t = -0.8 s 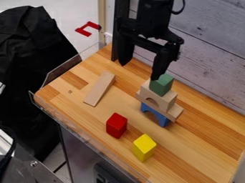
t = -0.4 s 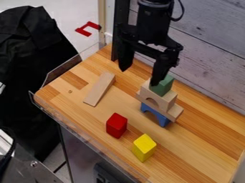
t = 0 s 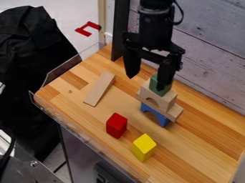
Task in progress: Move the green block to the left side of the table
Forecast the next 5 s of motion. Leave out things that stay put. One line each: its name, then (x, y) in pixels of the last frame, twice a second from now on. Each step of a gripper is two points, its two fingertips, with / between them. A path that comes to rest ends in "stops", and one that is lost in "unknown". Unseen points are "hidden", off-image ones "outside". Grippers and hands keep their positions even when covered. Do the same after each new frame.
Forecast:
green cube: (161, 84) (161, 84) (161, 84) (161, 84) (158, 80) (136, 57) (124, 58) (113, 60) (107, 63) (102, 68) (100, 74)
black robot gripper: (131, 78)/(160, 90) (135, 79)/(163, 93) (139, 81)/(167, 96) (144, 86)/(165, 96) (142, 83)/(161, 92) (122, 61)/(140, 69) (109, 64)/(126, 69) (99, 65)/(115, 70) (92, 68)/(109, 72) (87, 73)/(104, 76) (85, 78)/(101, 82)

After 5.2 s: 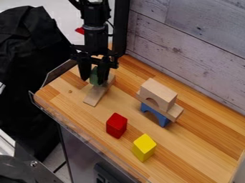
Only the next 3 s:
green cube: (99, 76) (97, 85) (89, 98) (86, 103) stops
black robot gripper: (85, 80)/(101, 84) (86, 78)/(107, 84) (94, 57)/(117, 64) (107, 42)/(132, 52) (115, 44)/(141, 55) (120, 49)/(146, 61) (123, 53)/(150, 64)

